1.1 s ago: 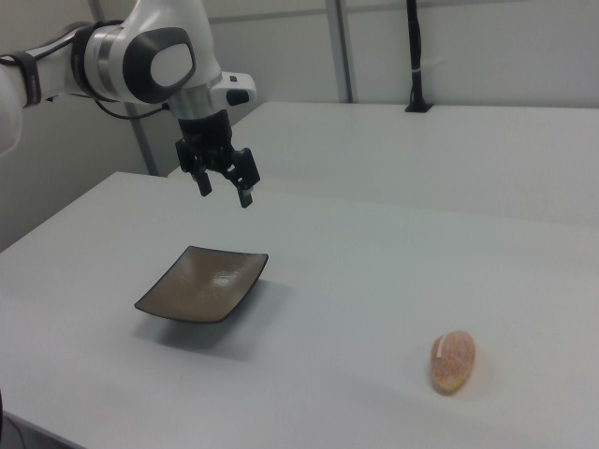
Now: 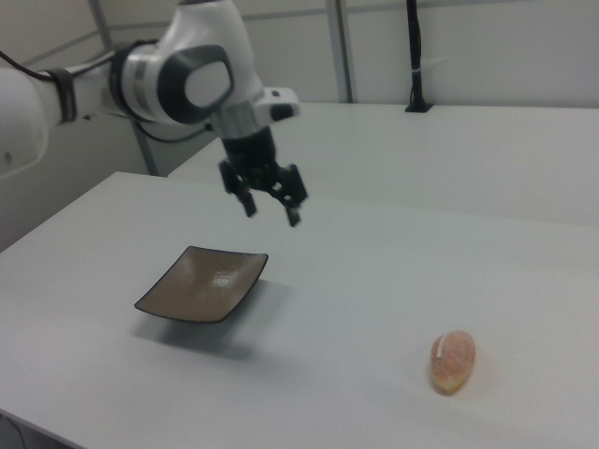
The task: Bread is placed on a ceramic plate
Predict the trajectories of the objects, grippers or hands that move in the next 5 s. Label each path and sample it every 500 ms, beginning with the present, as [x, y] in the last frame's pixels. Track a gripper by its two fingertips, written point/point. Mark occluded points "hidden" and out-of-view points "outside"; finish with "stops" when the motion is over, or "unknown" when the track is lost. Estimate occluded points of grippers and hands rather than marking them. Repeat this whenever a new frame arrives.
oval bread roll: [453, 362] [453, 362] [453, 362] [453, 362] [453, 362] [432, 349] [355, 304] [278, 260] [225, 258] [192, 270] [195, 278]
gripper: [294, 223]/[254, 215] [392, 266]/[344, 260] [454, 309]/[404, 306] [471, 350]/[421, 348] [465, 355]/[436, 354] [461, 343]/[443, 342] [397, 274]/[381, 272] [293, 249]/[279, 246] [213, 247]/[202, 244] [200, 270]/[182, 266] [207, 268]/[176, 260]

